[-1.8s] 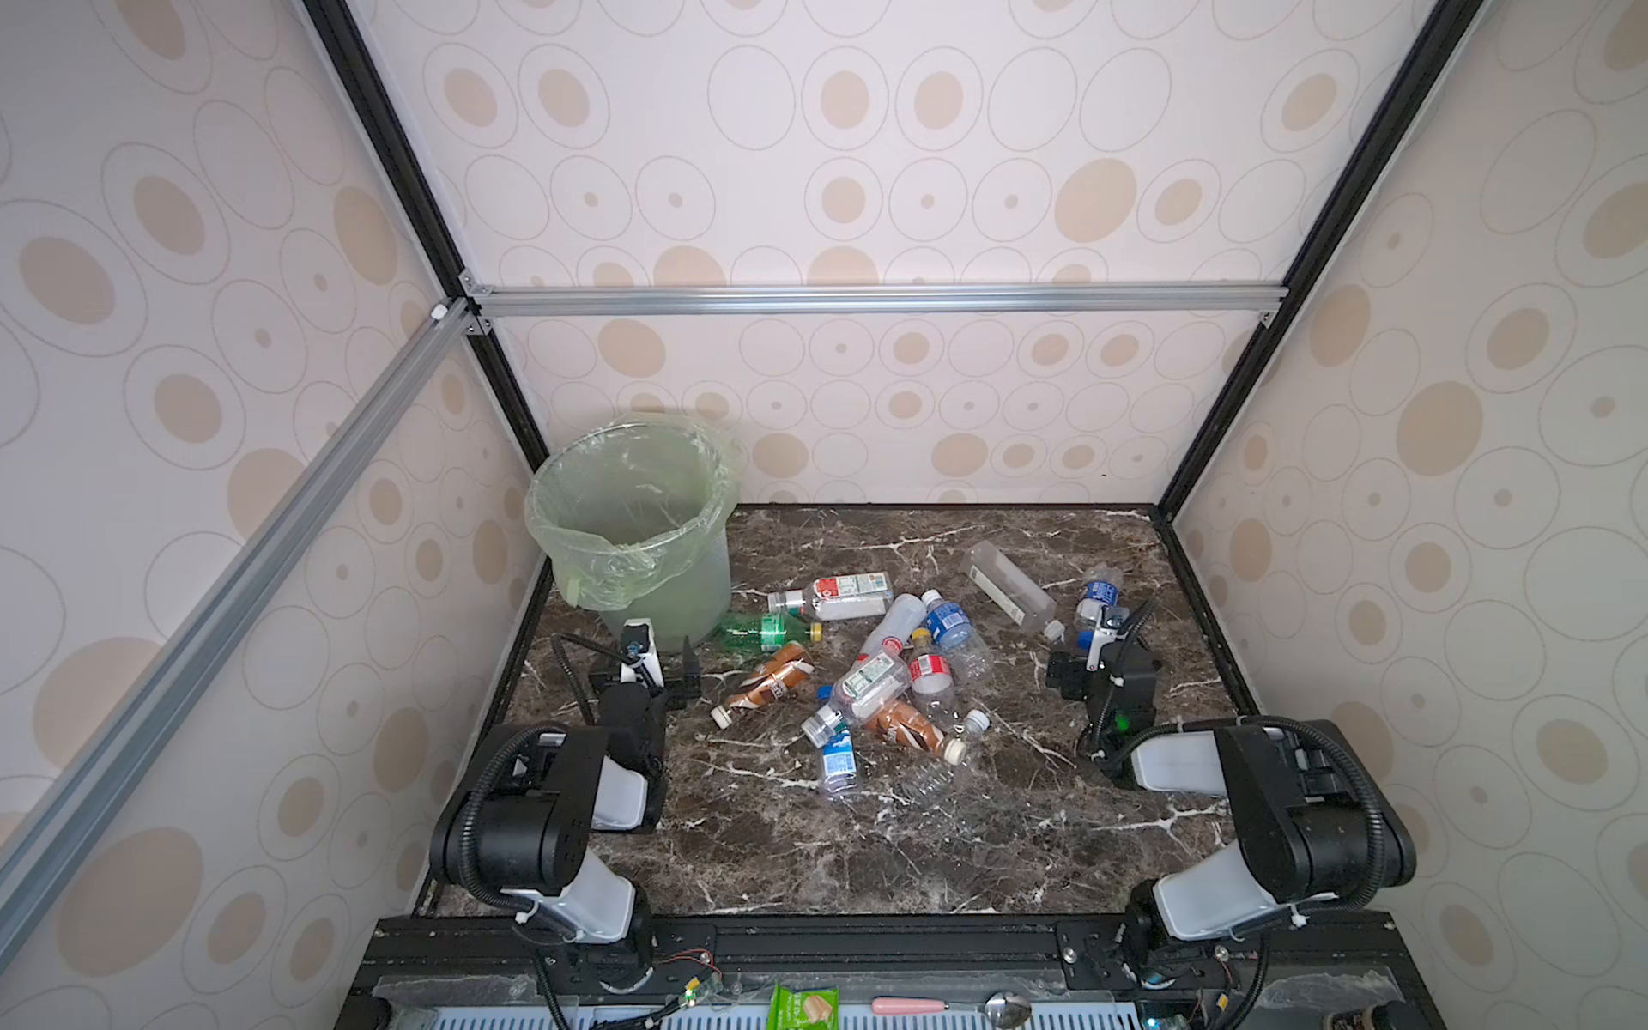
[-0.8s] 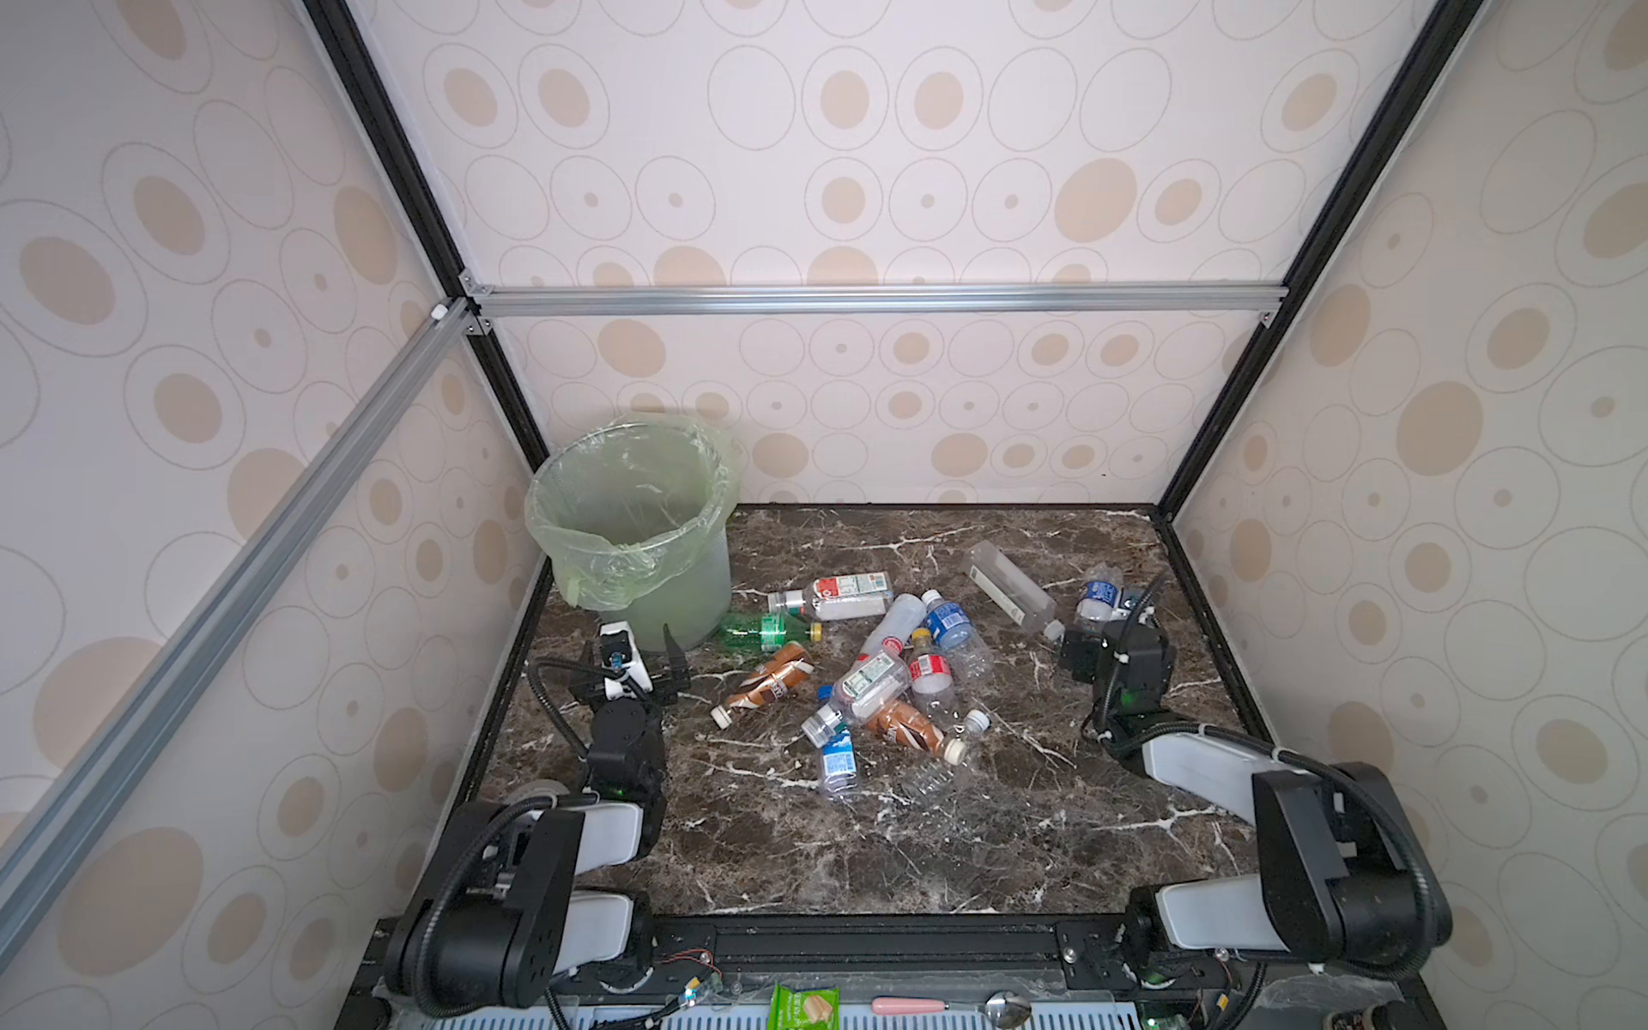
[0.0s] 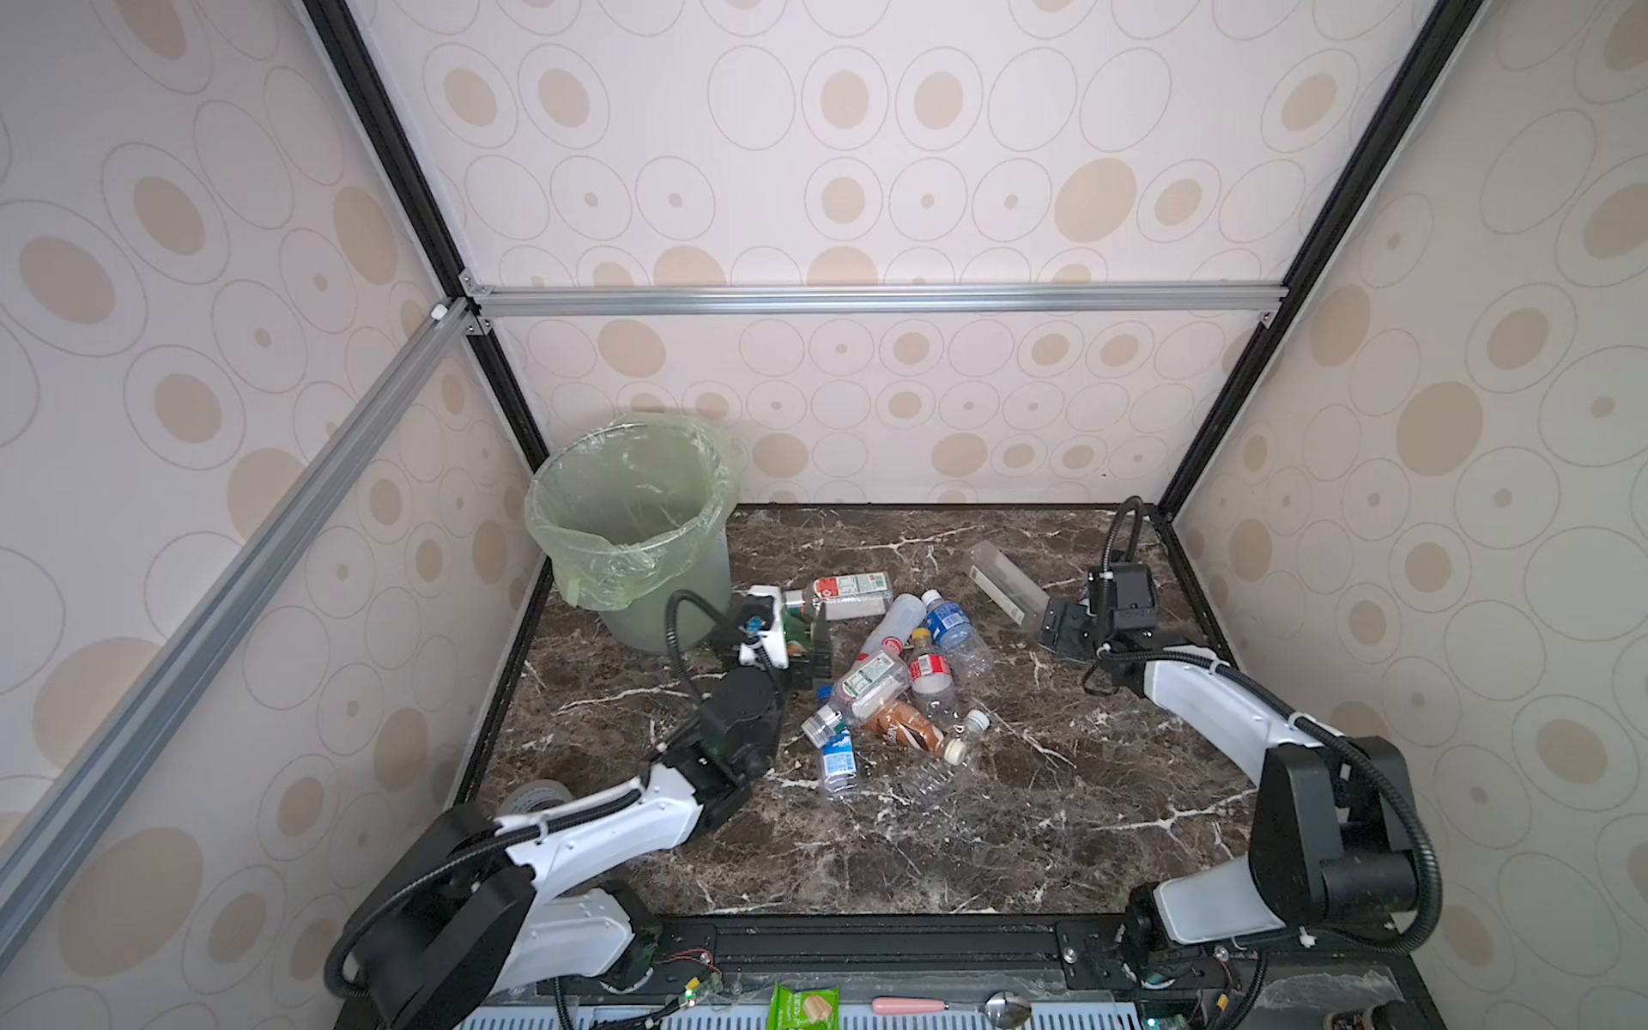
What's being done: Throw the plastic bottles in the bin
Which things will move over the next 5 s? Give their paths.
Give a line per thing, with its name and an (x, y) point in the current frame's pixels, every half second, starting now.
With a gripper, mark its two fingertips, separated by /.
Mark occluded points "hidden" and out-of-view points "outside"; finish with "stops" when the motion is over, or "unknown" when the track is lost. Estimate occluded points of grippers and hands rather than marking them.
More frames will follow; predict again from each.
clear square bottle: (1015, 590) (1015, 590) (1015, 590) (1011, 569) (987, 555) (949, 544) (919, 536) (919, 534) (905, 515) (839, 471) (659, 355)
robot's left gripper: (751, 601)/(824, 607) (857, 557)/(923, 586) (888, 561)/(948, 595) (886, 542)/(949, 563) (883, 520)/(940, 526) (882, 503)/(935, 502) (879, 492)/(927, 485) (883, 496)/(924, 489) (890, 489)/(920, 484) (809, 422)/(848, 420) (619, 323)/(672, 316)
robot's right gripper: (1056, 616)/(1119, 632) (1000, 592)/(1055, 590) (1002, 602)/(1045, 594) (1004, 600)/(1034, 597) (969, 559)/(998, 557) (920, 559)/(947, 554) (906, 559)/(934, 553) (905, 557)/(934, 551) (903, 555)/(936, 548) (901, 544)/(954, 528) (820, 540)/(871, 509)

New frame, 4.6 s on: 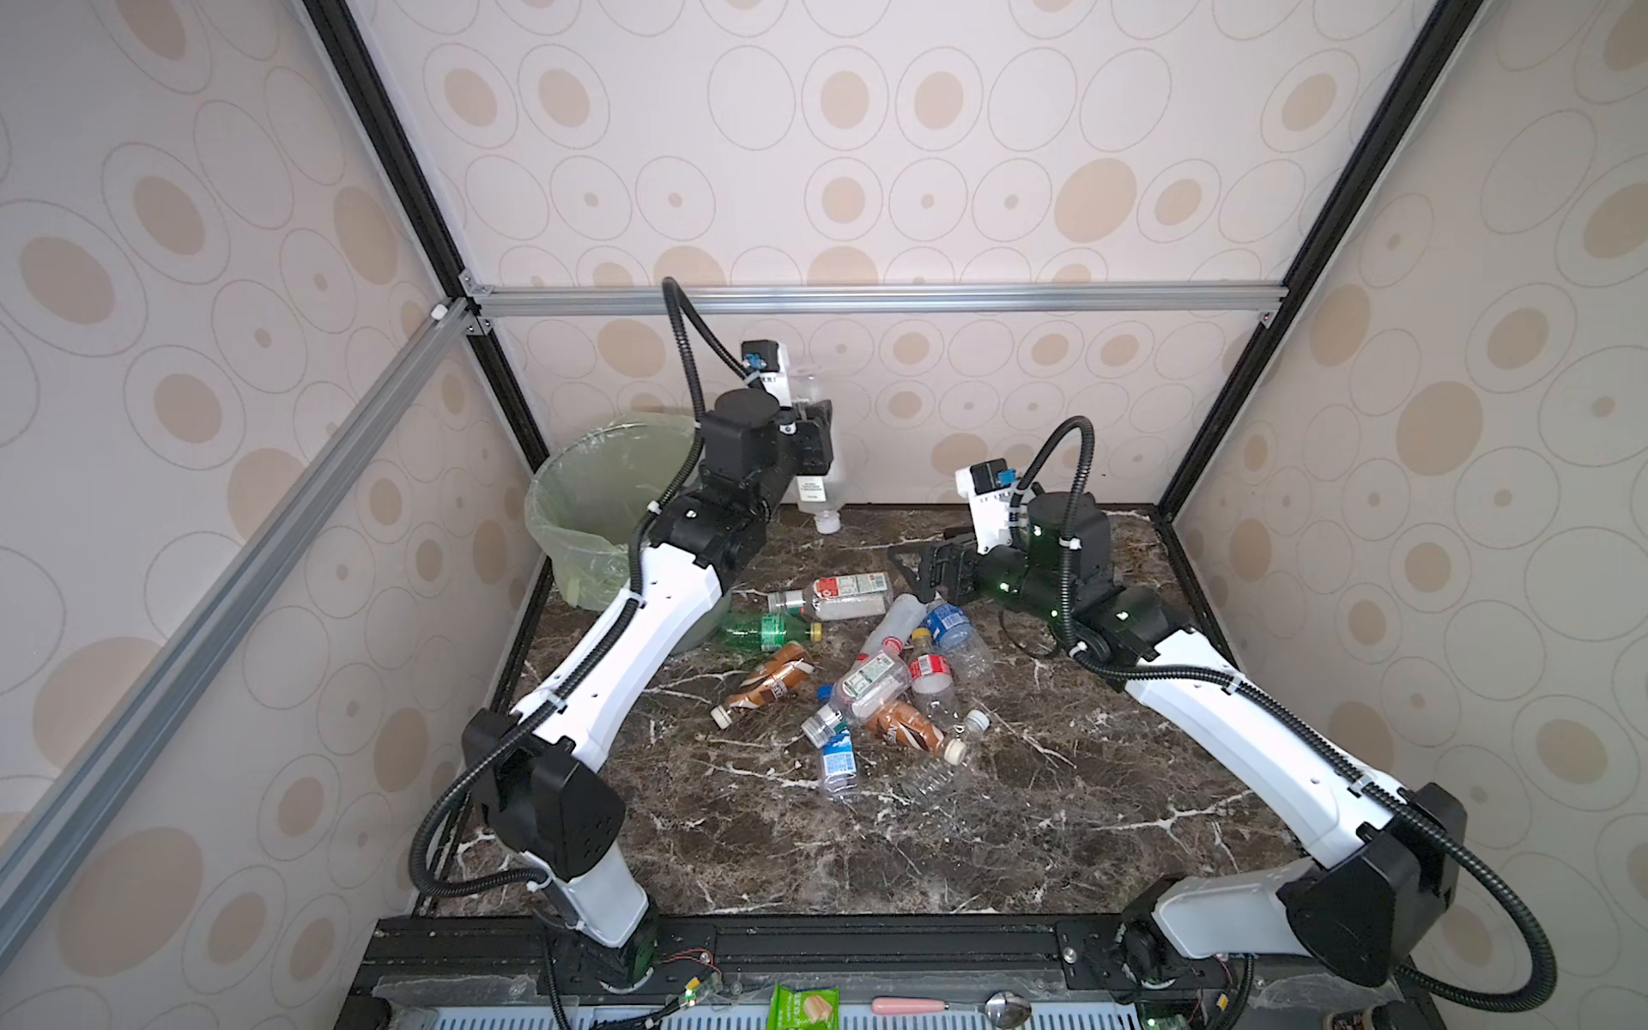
clear square bottle: (814, 458) (621, 330) hidden hidden hidden hidden hidden hidden hidden hidden hidden
blue-label bottle with blue cap: hidden hidden hidden (1097, 608) (1097, 608) (1097, 607) (1095, 606) (1077, 596) (1032, 573) (980, 560) (948, 554)
robot's left gripper: (781, 403)/(822, 402) (594, 323)/(648, 314) (618, 393)/(697, 381) (751, 385)/(832, 388) (934, 500)/(998, 522) (927, 528)/(990, 547) (930, 534)/(993, 554) (929, 536)/(991, 553) (909, 522)/(969, 527) (910, 511)/(969, 510) (903, 510)/(958, 506)
robot's right gripper: (888, 550)/(940, 531) (812, 539)/(863, 507) (815, 552)/(868, 522) (923, 528)/(988, 522) (1070, 570)/(1132, 595) (1079, 605)/(1133, 629) (1078, 607)/(1112, 621) (1076, 613)/(1102, 624) (1031, 592)/(1057, 600) (950, 579)/(975, 581) (932, 577)/(957, 577)

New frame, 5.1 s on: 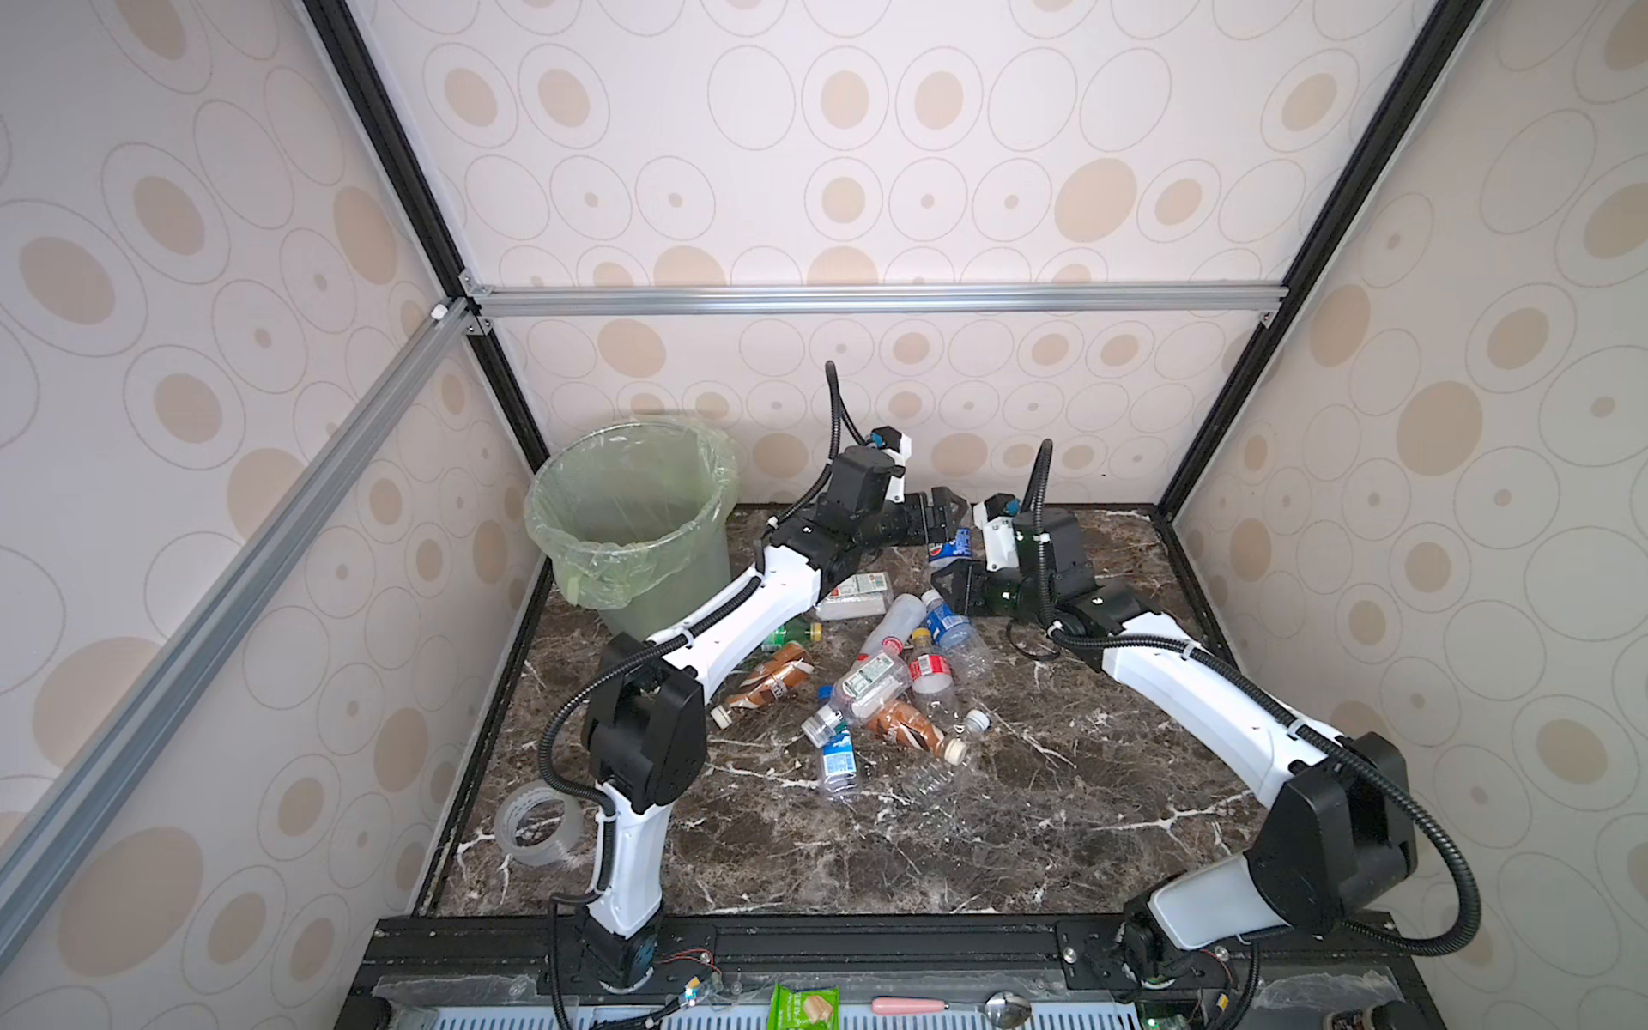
blue-label bottle with blue cap: (950, 554) (950, 551) (953, 551) (953, 551) (949, 551) (947, 552) (942, 559) (942, 573) (942, 568) (937, 559) (922, 536)
robot's left gripper: (906, 508)/(960, 503) (919, 508)/(962, 504) (926, 508)/(962, 505) (929, 508)/(960, 505) (924, 509)/(952, 506) (924, 508)/(951, 504) (922, 518)/(948, 515) (909, 539)/(951, 533) (917, 538)/(956, 531) (926, 536)/(954, 530) (907, 503)/(935, 499)

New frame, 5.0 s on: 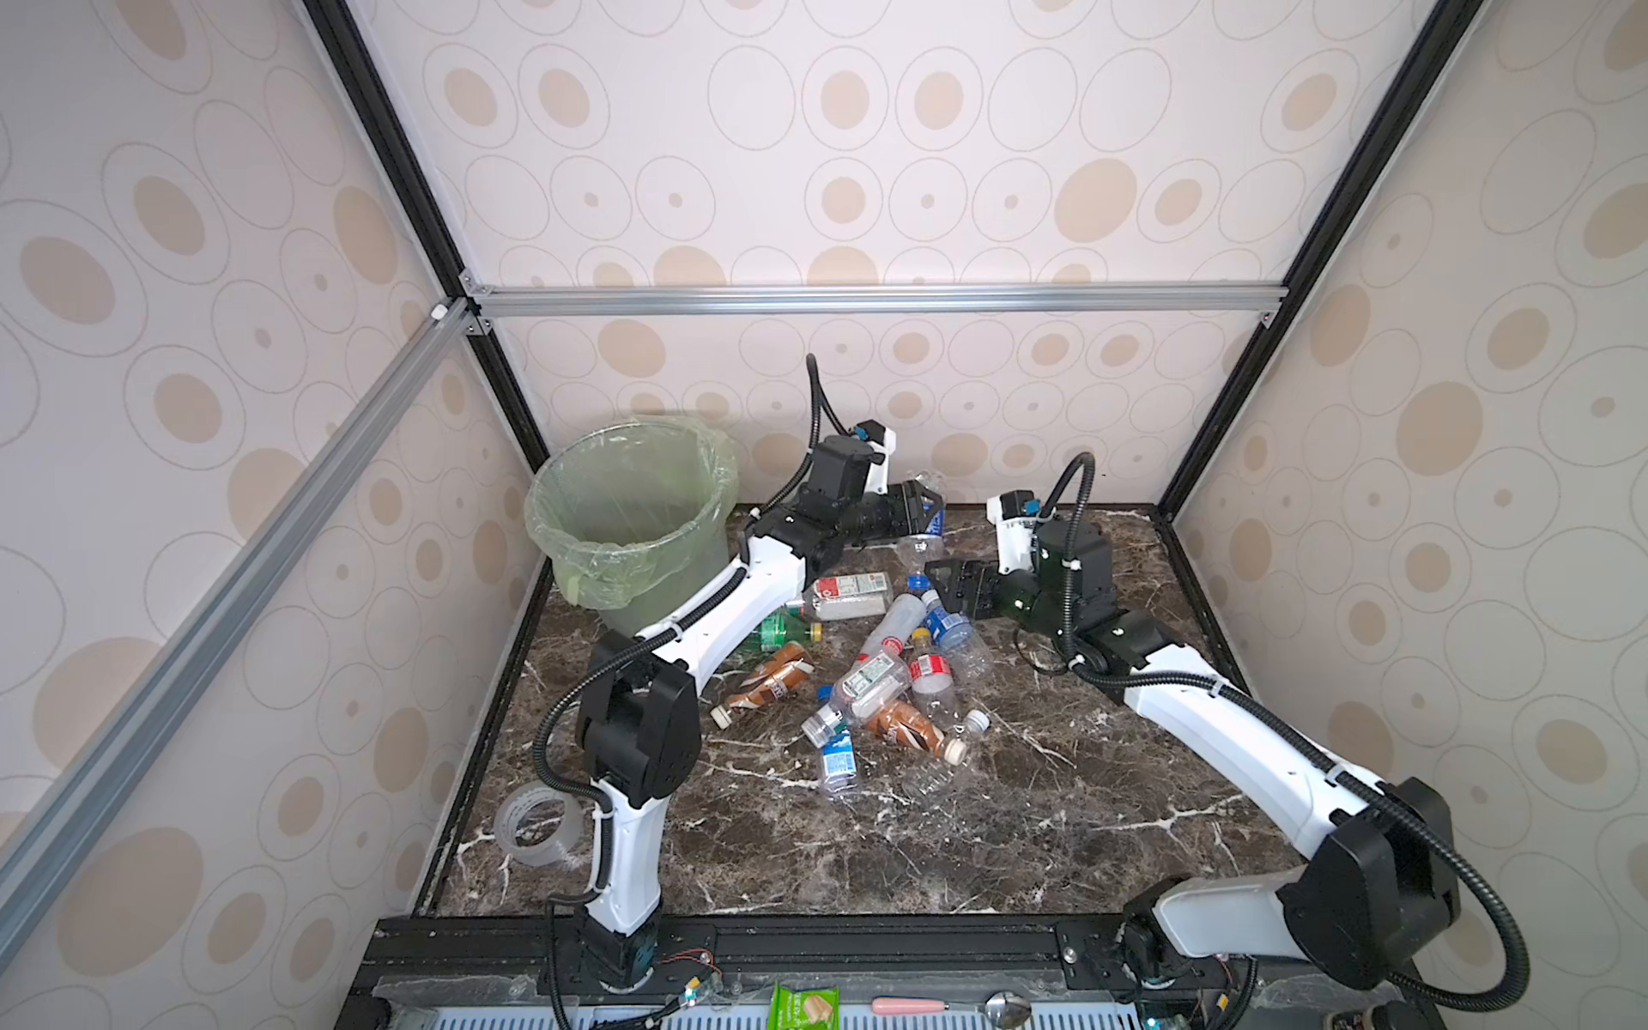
blue-label bottle with blue cap: (922, 536) (816, 438) (639, 373) hidden hidden hidden hidden hidden hidden hidden hidden
blue-label bottle with white cap: (955, 633) (955, 633) (955, 633) (955, 633) (955, 633) (955, 633) (957, 633) (959, 633) (967, 632) (972, 610) (972, 565)
robot's left gripper: (907, 503)/(935, 499) (793, 405)/(826, 400) (602, 357)/(654, 343) (632, 441)/(702, 421) (738, 427)/(808, 418) (816, 529)/(875, 523) (852, 558)/(909, 555) (861, 555)/(917, 552) (866, 551)/(923, 547) (874, 546)/(930, 542) (895, 528)/(948, 518)
robot's right gripper: (927, 565)/(970, 561) (869, 555)/(922, 533) (818, 568)/(871, 539) (824, 577)/(879, 549) (855, 594)/(914, 575) (917, 649)/(977, 644) (952, 643)/(1006, 645) (943, 638)/(990, 639) (956, 643)/(993, 644) (959, 637)/(992, 639) (954, 583)/(985, 585)

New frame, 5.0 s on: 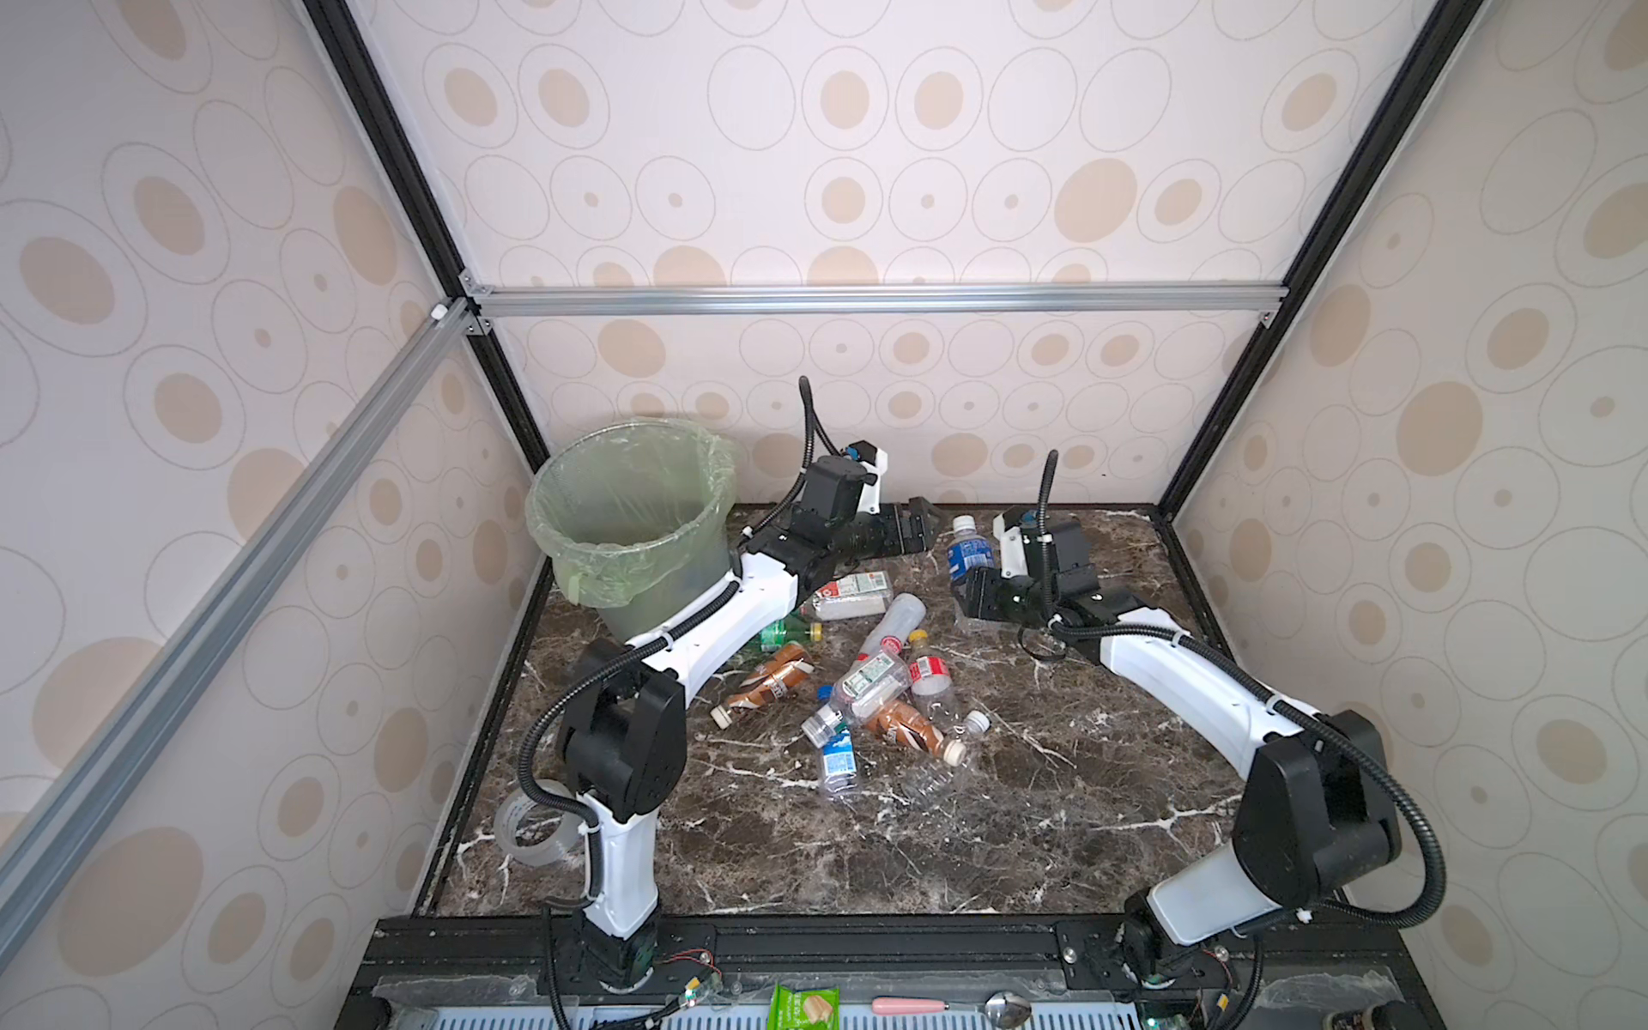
blue-label bottle with white cap: (973, 566) (955, 548) (951, 544) (948, 539) (948, 538) (948, 538) (945, 531) (875, 480) (760, 406) hidden hidden
robot's left gripper: (893, 528)/(946, 519) (912, 525)/(960, 512) (918, 523)/(963, 509) (927, 523)/(958, 513) (929, 525)/(962, 515) (932, 526)/(962, 518) (927, 520)/(955, 512) (861, 466)/(891, 458) (734, 376)/(773, 369) (622, 366)/(674, 357) (630, 444)/(703, 428)
robot's right gripper: (955, 584)/(986, 587) (933, 570)/(961, 571) (929, 563)/(957, 564) (929, 560)/(956, 561) (930, 559)/(957, 561) (929, 559)/(956, 560) (925, 558)/(964, 560) (912, 561)/(964, 557) (827, 518)/(882, 496) (797, 518)/(852, 492) (802, 539)/(857, 514)

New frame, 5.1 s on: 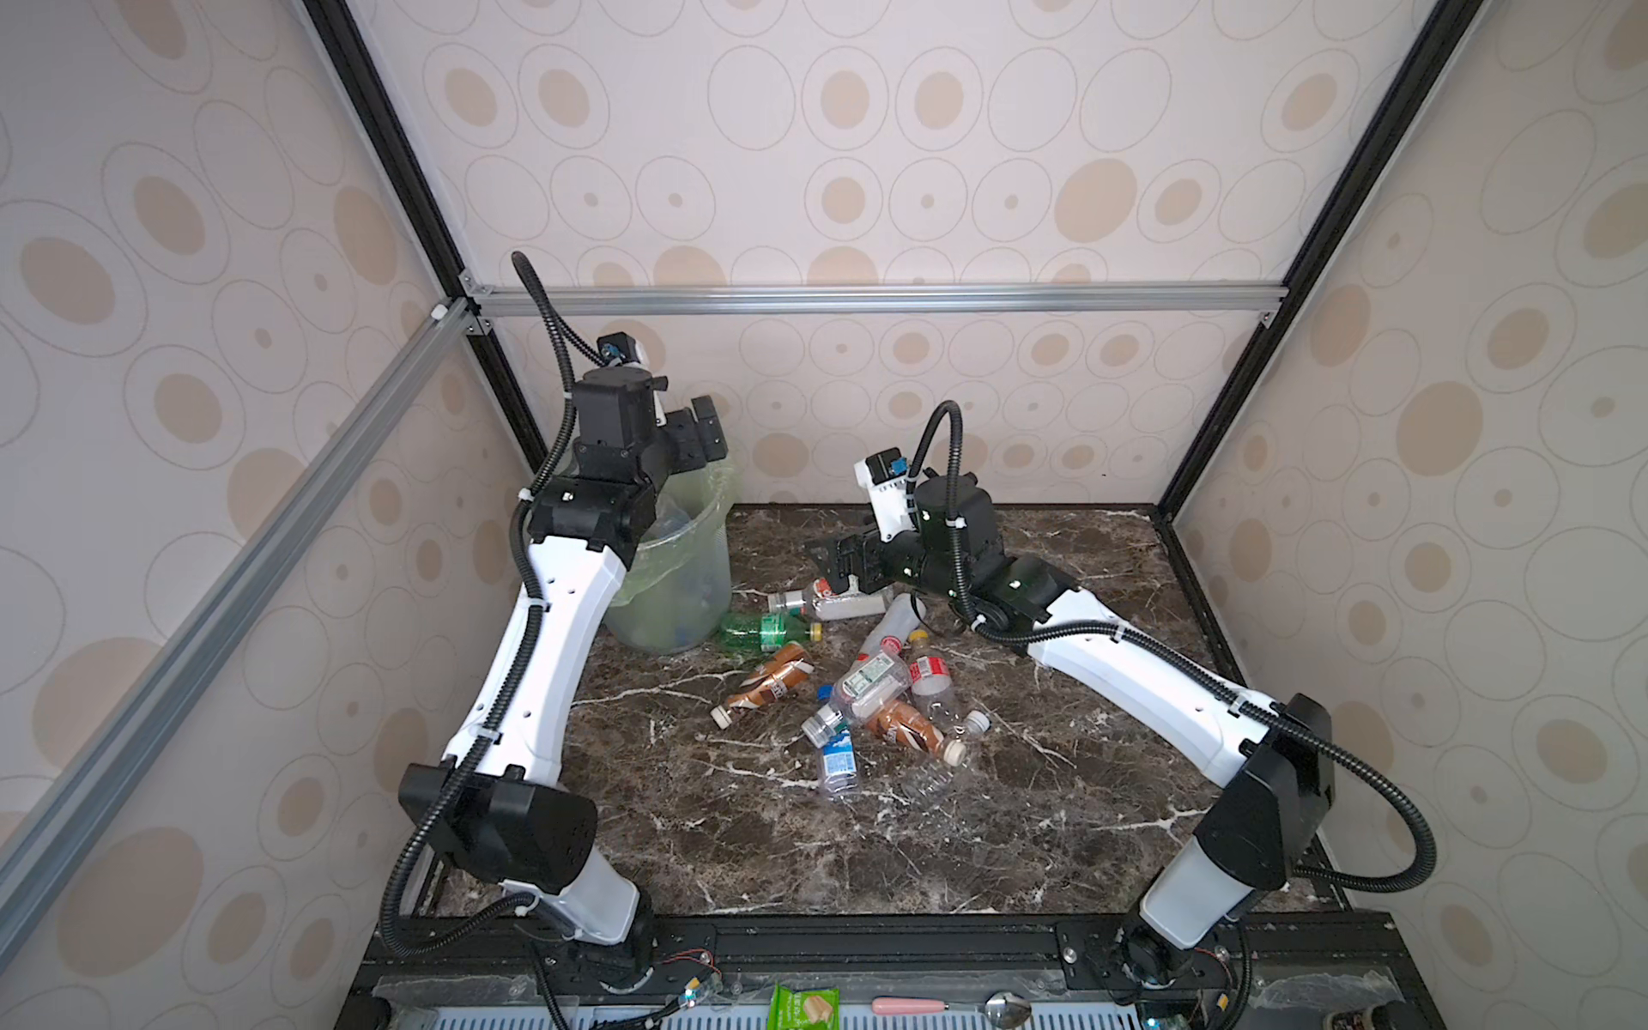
clear bottle with white label: (857, 698) (857, 698) (857, 698) (857, 698) (857, 698) (857, 698) (857, 696) (857, 679) (855, 645) (849, 556) (816, 476)
robot's left gripper: (641, 428)/(716, 411) (787, 467)/(856, 467) (833, 568)/(897, 579) (836, 646)/(897, 667) (841, 658)/(899, 686) (842, 671)/(896, 701) (848, 671)/(890, 696) (856, 664)/(887, 684) (850, 631)/(881, 647) (836, 527)/(871, 537) (765, 420)/(807, 423)
robot's right gripper: (805, 542)/(860, 517) (869, 574)/(927, 561) (980, 605)/(1043, 608) (993, 626)/(1055, 630) (995, 625)/(1058, 630) (996, 626)/(1058, 631) (999, 626)/(1060, 632) (999, 626)/(1060, 632) (995, 625)/(1054, 631) (966, 602)/(1019, 601) (880, 545)/(933, 529)

